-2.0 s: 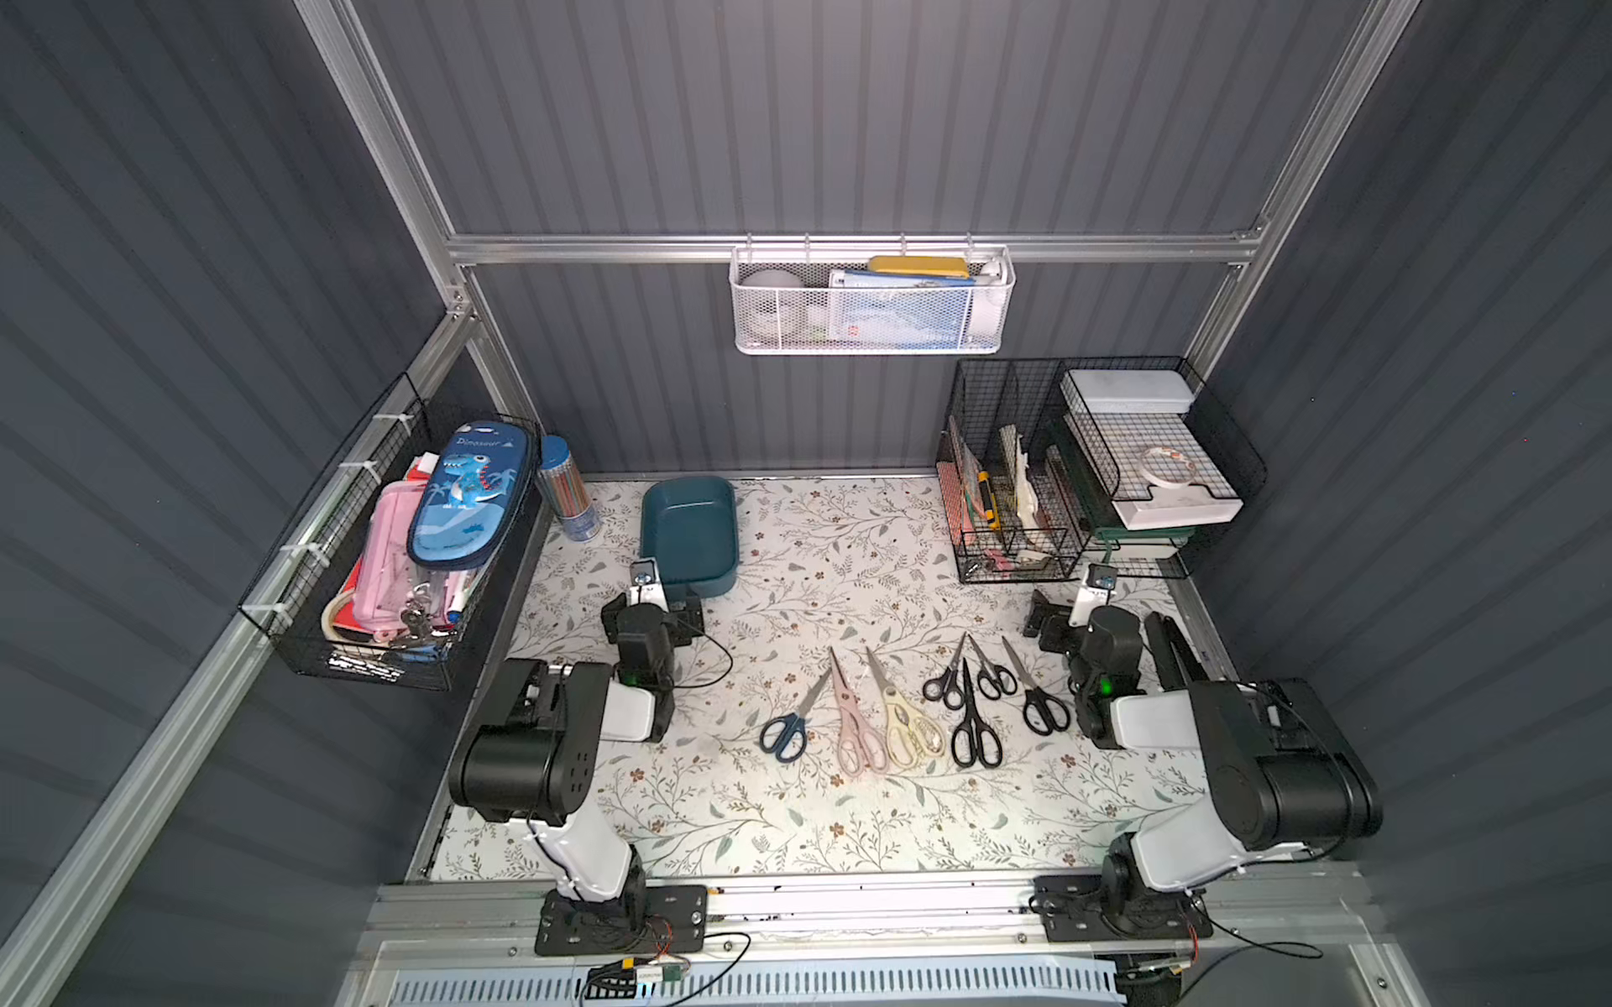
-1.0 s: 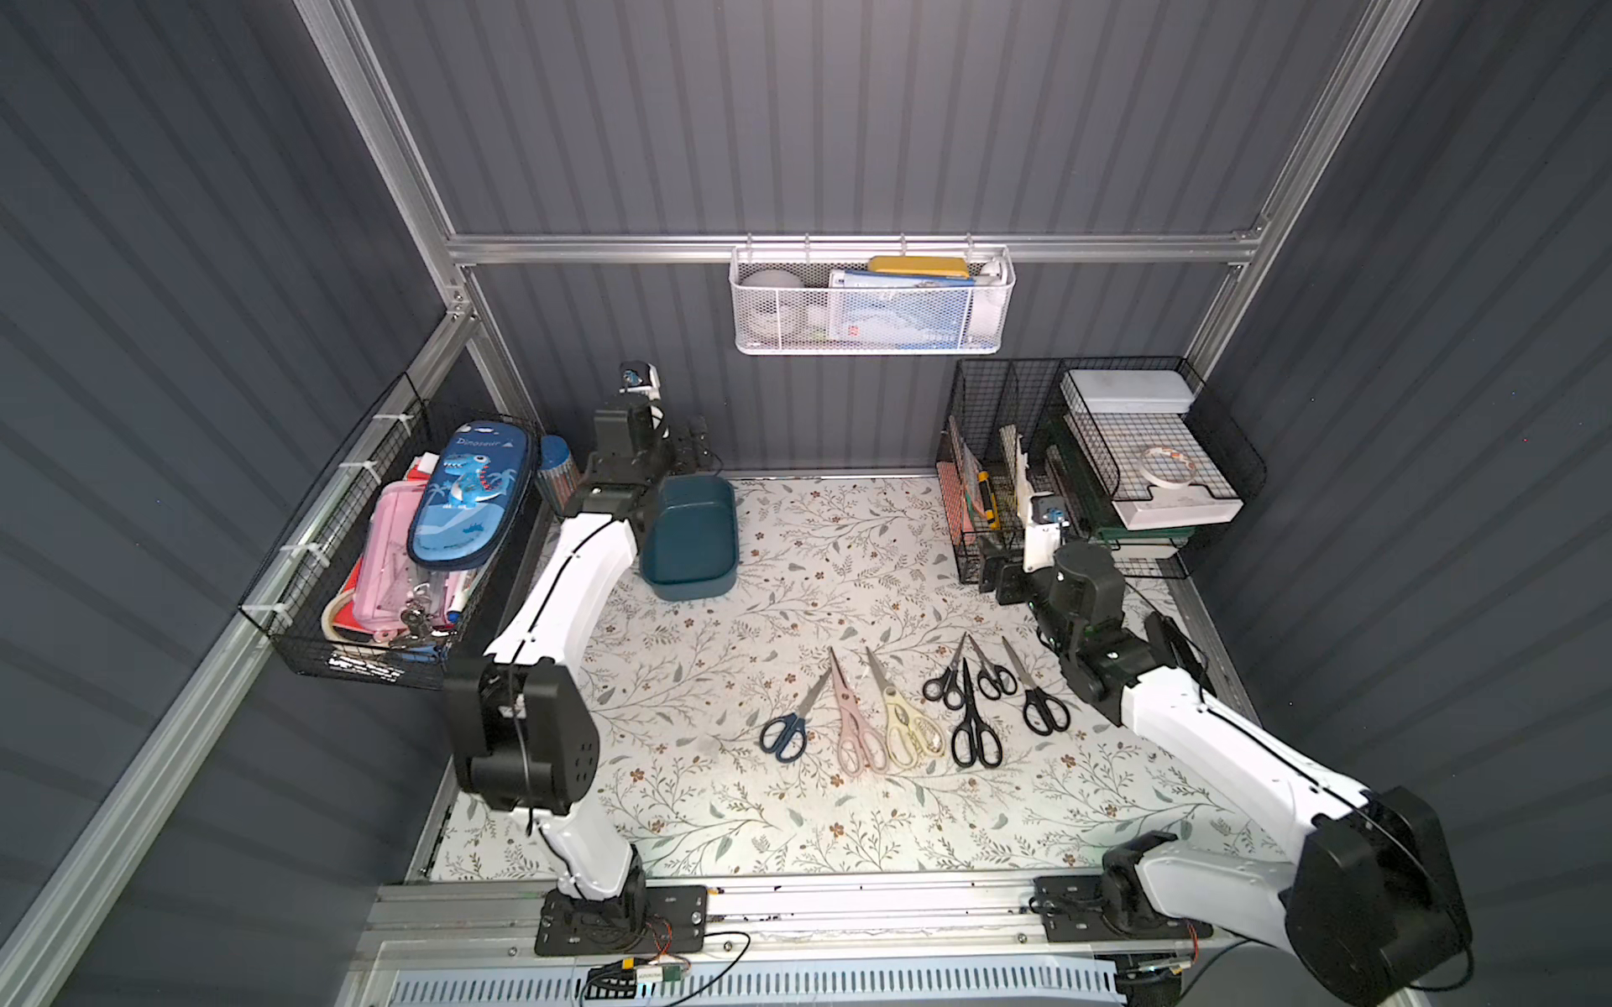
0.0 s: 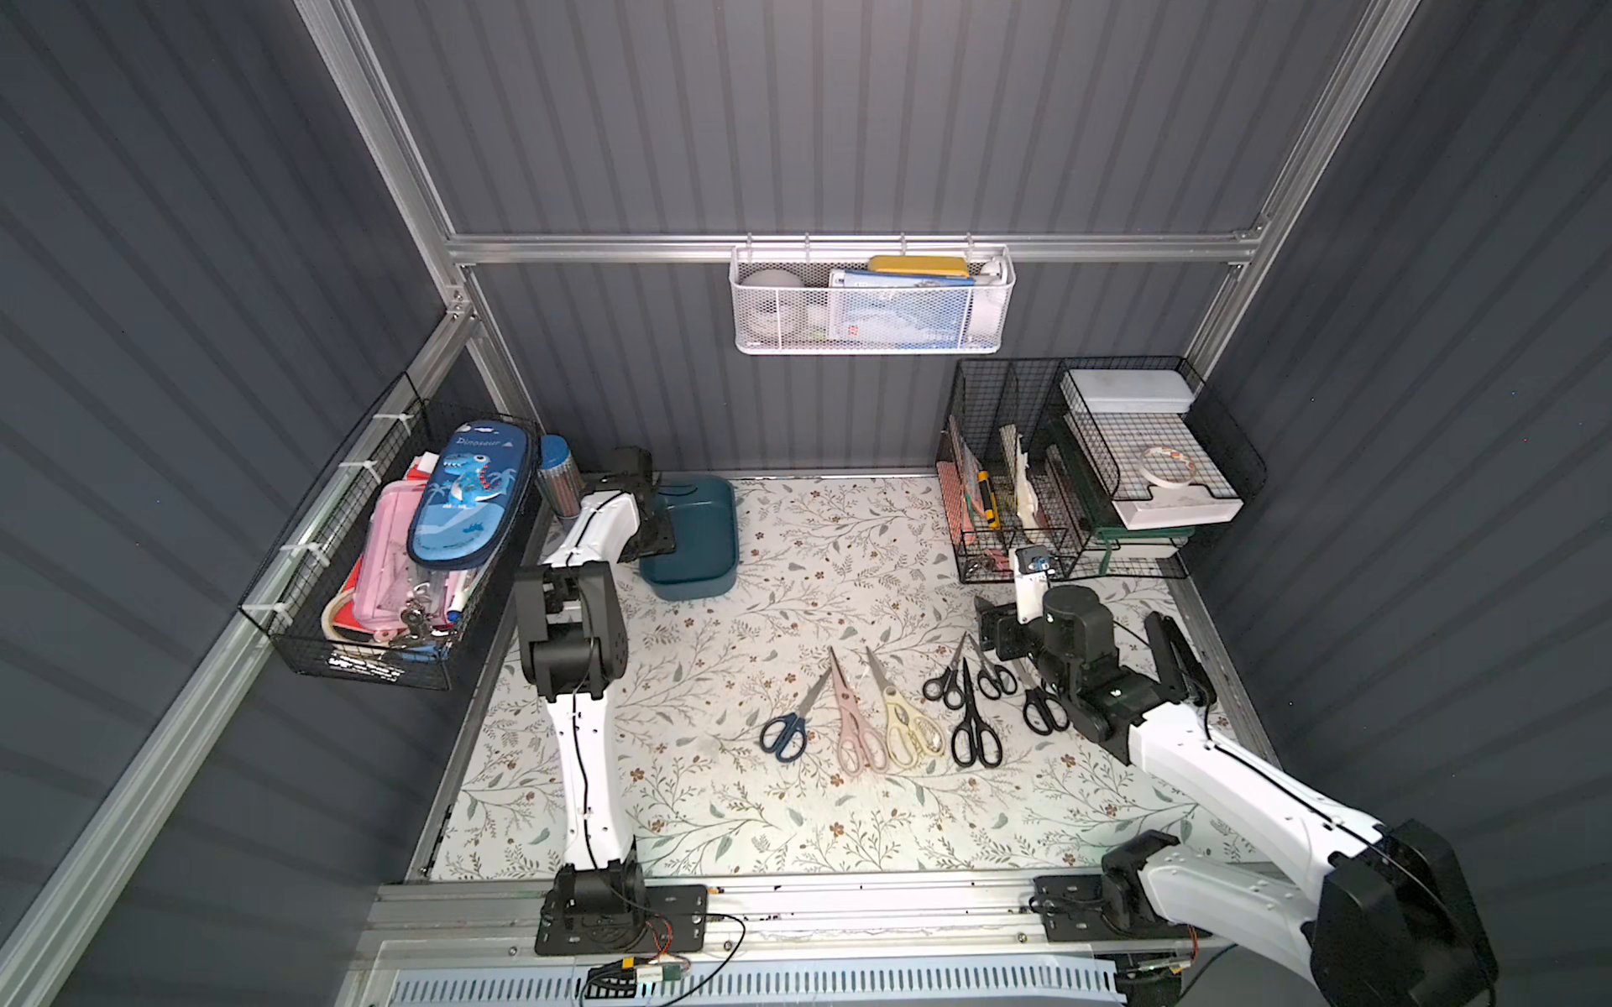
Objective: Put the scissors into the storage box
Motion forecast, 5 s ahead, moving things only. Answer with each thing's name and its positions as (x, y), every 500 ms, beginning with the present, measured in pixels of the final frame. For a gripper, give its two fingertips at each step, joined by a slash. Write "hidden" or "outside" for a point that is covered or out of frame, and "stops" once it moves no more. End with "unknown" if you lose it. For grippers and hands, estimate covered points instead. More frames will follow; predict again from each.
teal storage box: (688, 536) (693, 536) (730, 622) (726, 630) stops
left gripper: (635, 551)/(670, 546) (642, 561)/(660, 559) (673, 644)/(690, 644) (668, 647)/(688, 647) (664, 649)/(686, 649) (712, 662)/(747, 645) (772, 749)/(805, 734) (774, 759)/(807, 750) (781, 753)/(802, 749) (791, 692)/(809, 691) (738, 668)/(755, 668)
right gripper: (980, 612)/(1012, 617) (980, 619)/(1012, 624) (975, 652)/(1005, 652) (983, 674)/(1008, 664) (990, 696)/(1012, 676) (987, 724)/(1009, 700) (947, 730)/(982, 712) stops

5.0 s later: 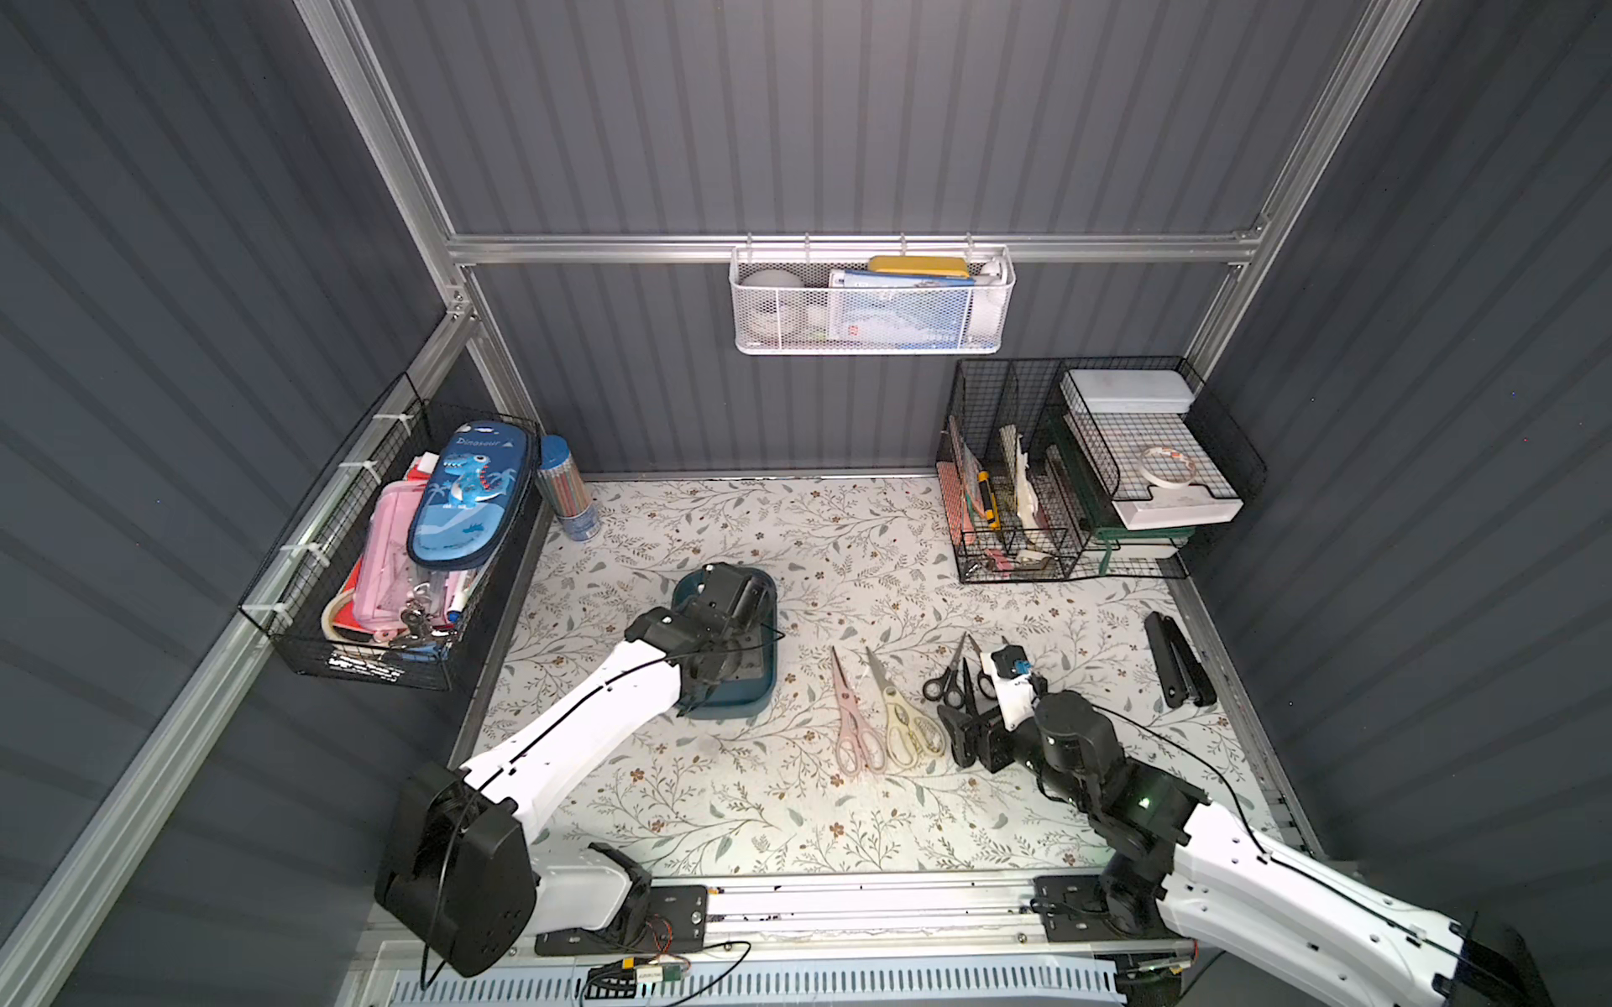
left gripper: (730, 670)/(748, 670) (721, 683)/(739, 682) (722, 688)/(751, 686) (746, 679)/(782, 677) (786, 662)/(826, 660) (824, 735)/(882, 733) (821, 745)/(882, 745) (826, 743)/(894, 743) (821, 738)/(874, 740) (806, 726)/(862, 730) (798, 723)/(848, 727)

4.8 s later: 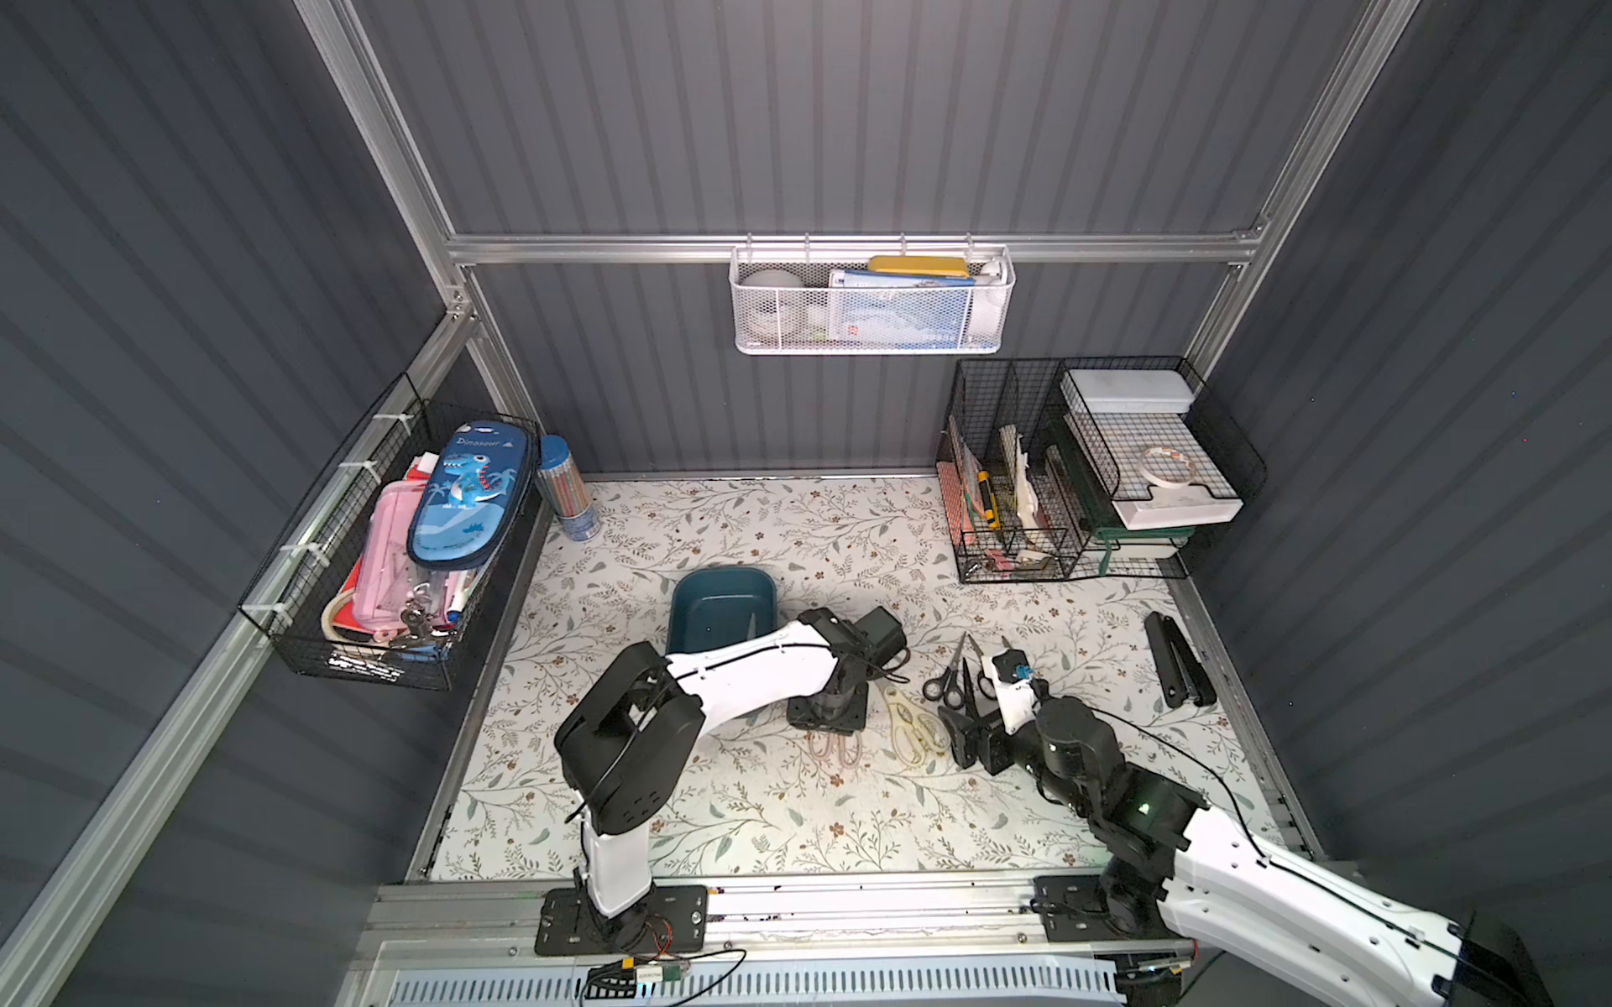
pink scissors: (834, 717) (834, 716) (842, 699) (838, 675) (735, 650) (712, 656) stops
left gripper: (798, 720)/(856, 725) (797, 726)/(838, 729) (808, 714)/(838, 716) (809, 692)/(831, 694) (713, 660)/(730, 660) (692, 664)/(712, 664) (686, 665)/(711, 665) (685, 658)/(716, 658) (708, 624)/(752, 627) (853, 694)/(913, 699) (878, 728)/(941, 733)
right gripper: (947, 725)/(982, 710) (947, 725)/(982, 710) (947, 725)/(982, 710) (947, 725)/(982, 710) (947, 725)/(982, 710) (947, 725)/(982, 710) (947, 725)/(982, 710) (947, 725)/(982, 710) (955, 726)/(989, 709) (1001, 728)/(1025, 700) (1003, 727)/(1030, 698)

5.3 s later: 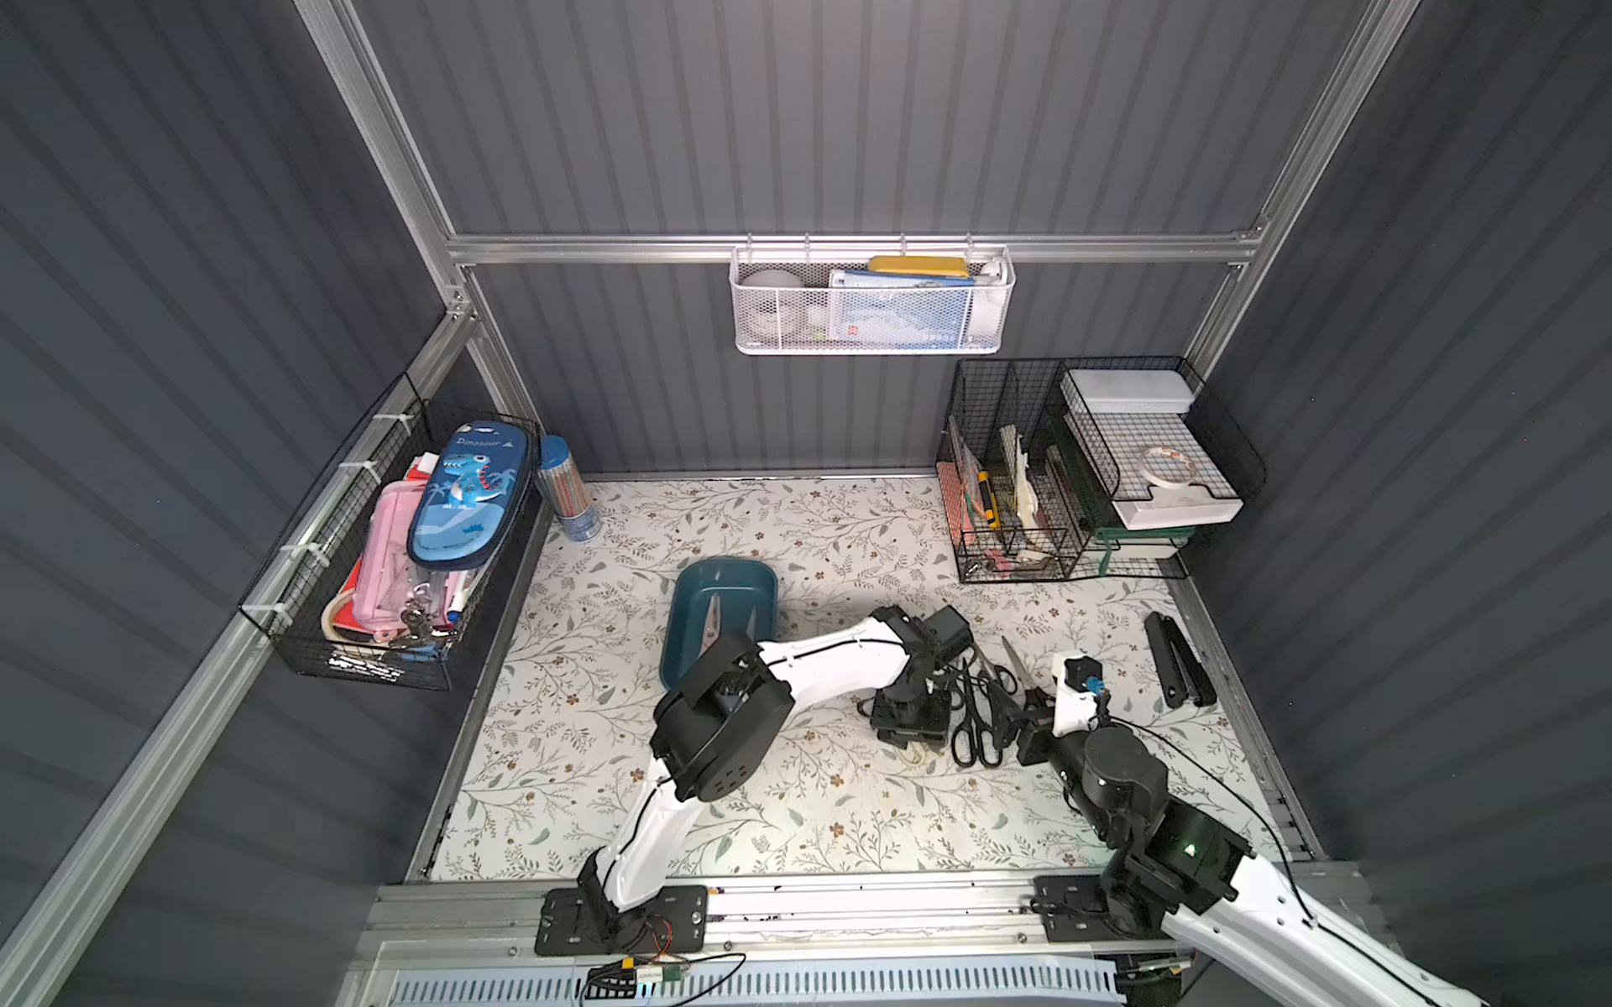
teal storage box: (718, 632) (718, 632) (718, 632) (718, 632) (718, 632) (718, 632) (718, 632) (718, 632) (728, 632) (753, 632) (772, 631)
pink scissors: (708, 650) (708, 650) (708, 650) (708, 650) (708, 650) (708, 650) (708, 650) (708, 650) (718, 650) (743, 650) (758, 650)
cream-handled scissors: (902, 715) (892, 712) (879, 705) (879, 705) (879, 705) (879, 705) hidden (720, 655) (734, 654) (769, 652) (789, 651)
left gripper: (879, 733)/(942, 738) (859, 723)/(912, 730) (849, 690)/(907, 700) (847, 702)/(904, 717) (851, 713)/(899, 727) (866, 704)/(889, 712) (838, 672)/(860, 679) (737, 658)/(758, 662) (718, 657)/(753, 660) (752, 663)/(791, 666) (768, 660)/(812, 662)

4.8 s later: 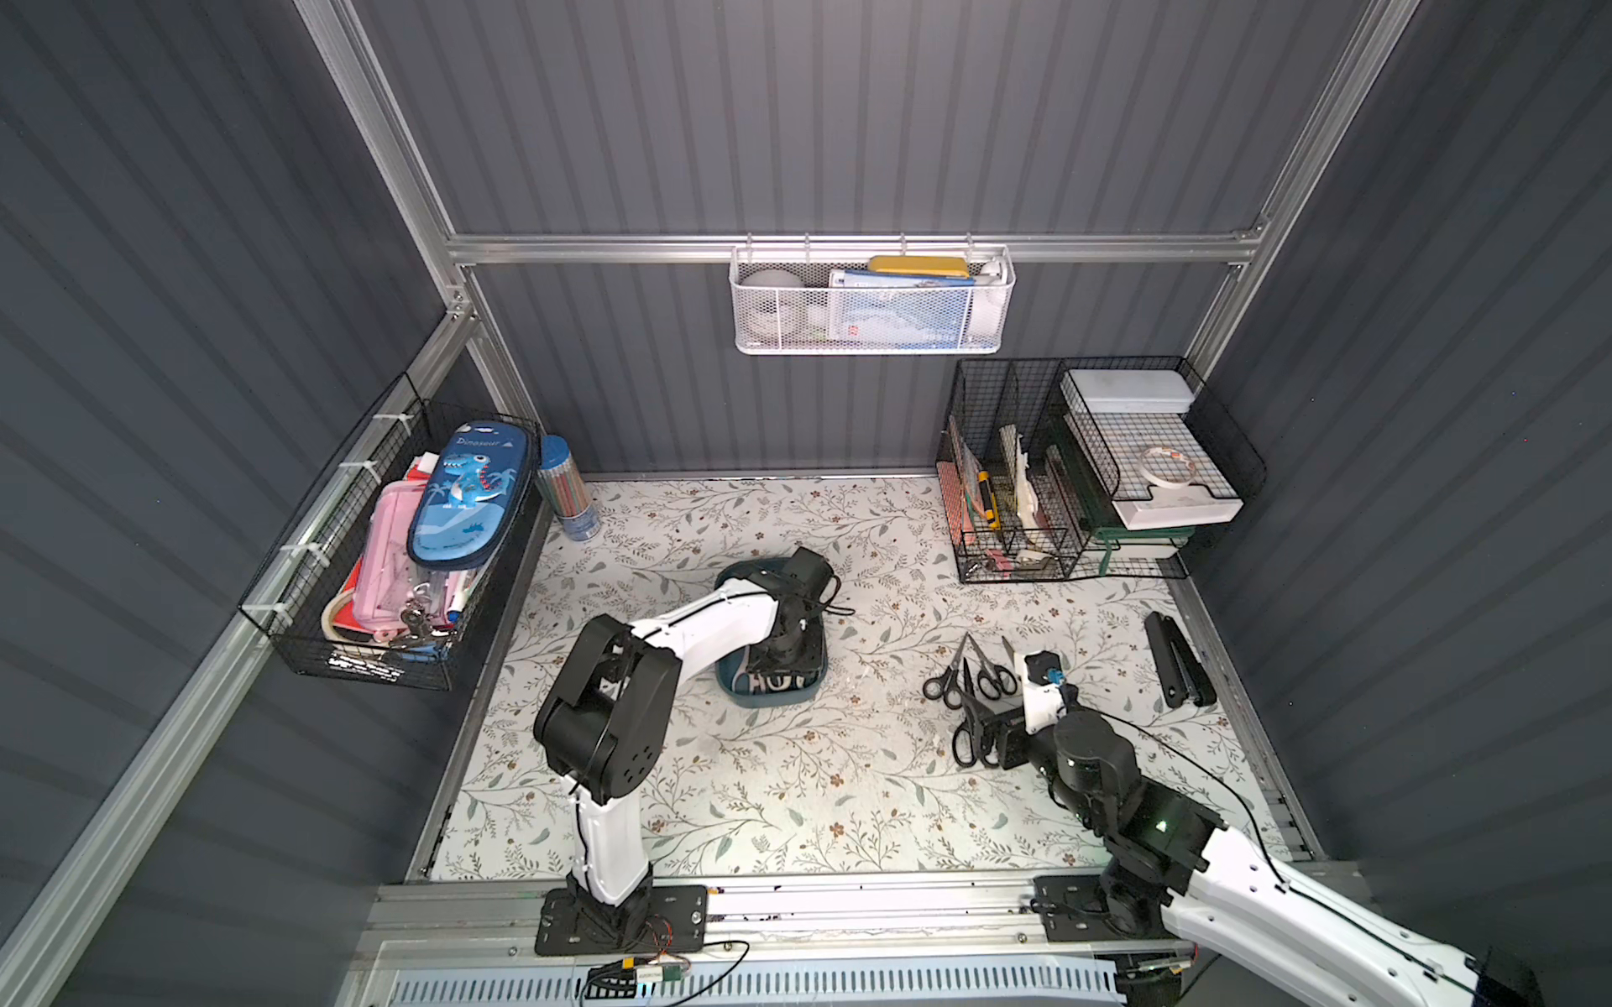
large all-black scissors: (972, 720) (972, 720) (972, 720) (972, 720) (972, 720) (972, 717) (955, 681) (846, 646) (781, 648) (766, 651) (759, 652)
left gripper: (768, 665)/(809, 667) (765, 652)/(809, 650) (751, 657)/(783, 640) (751, 730)/(781, 695) (762, 750)/(800, 711) (767, 755)/(808, 716) (744, 735)/(777, 696) (716, 708)/(743, 674) (704, 700)/(729, 665) (708, 702)/(734, 667) (727, 715)/(760, 669)
right gripper: (980, 735)/(1007, 712) (979, 732)/(1007, 710) (976, 722)/(1006, 704) (973, 731)/(1012, 727) (964, 736)/(1004, 733) (962, 734)/(992, 731) (948, 695)/(966, 692) (840, 657)/(858, 653) (776, 658)/(796, 653) (759, 656)/(791, 651) (876, 627)/(911, 629)

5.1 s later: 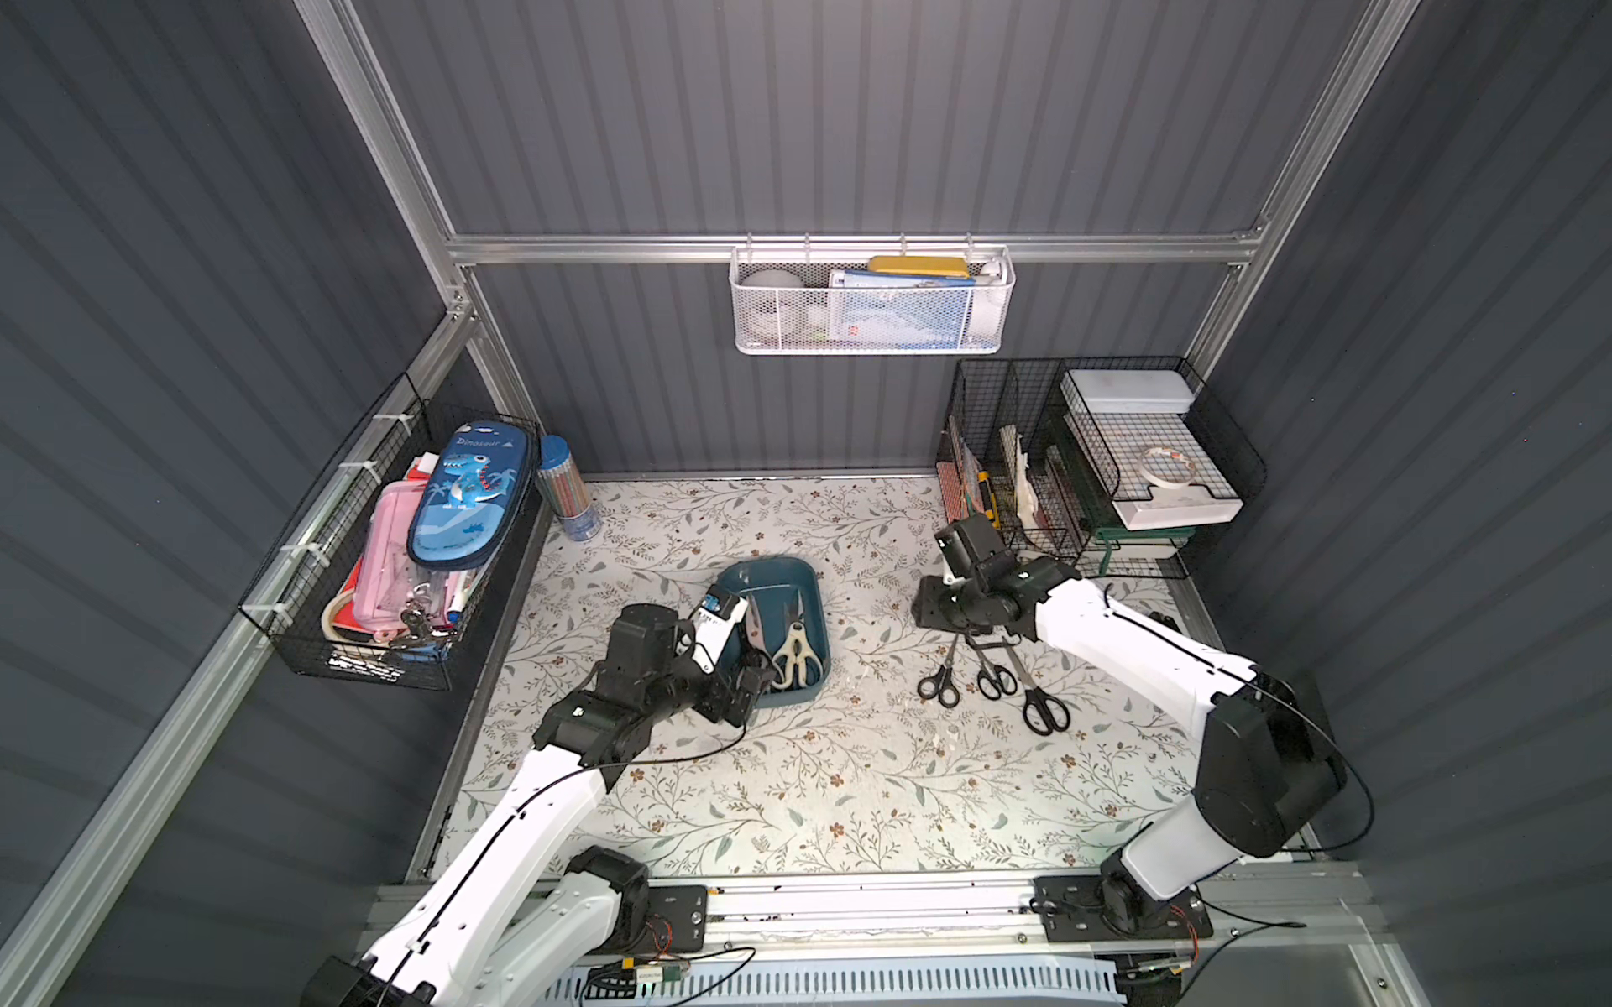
small black-handled scissors: (944, 677) (944, 677) (944, 677) (944, 677) (944, 677) (942, 675) (920, 660) (852, 643) (792, 647) stops
left gripper: (733, 720)/(768, 670) (761, 750)/(806, 710) (761, 750)/(805, 712) (761, 750)/(803, 712) (761, 748)/(803, 710) (758, 748)/(799, 710) (737, 734)/(771, 692) (716, 719)/(744, 679) (713, 717)/(741, 677) (725, 722)/(756, 680) (746, 730)/(781, 685)
right gripper: (919, 617)/(955, 622) (942, 669)/(981, 675) (921, 684)/(965, 687) (916, 681)/(964, 686) (914, 684)/(962, 690) (924, 680)/(950, 683) (906, 668)/(926, 667) (841, 654)/(861, 650) (779, 657)/(803, 652) (851, 644)/(883, 645) (977, 614)/(1012, 624)

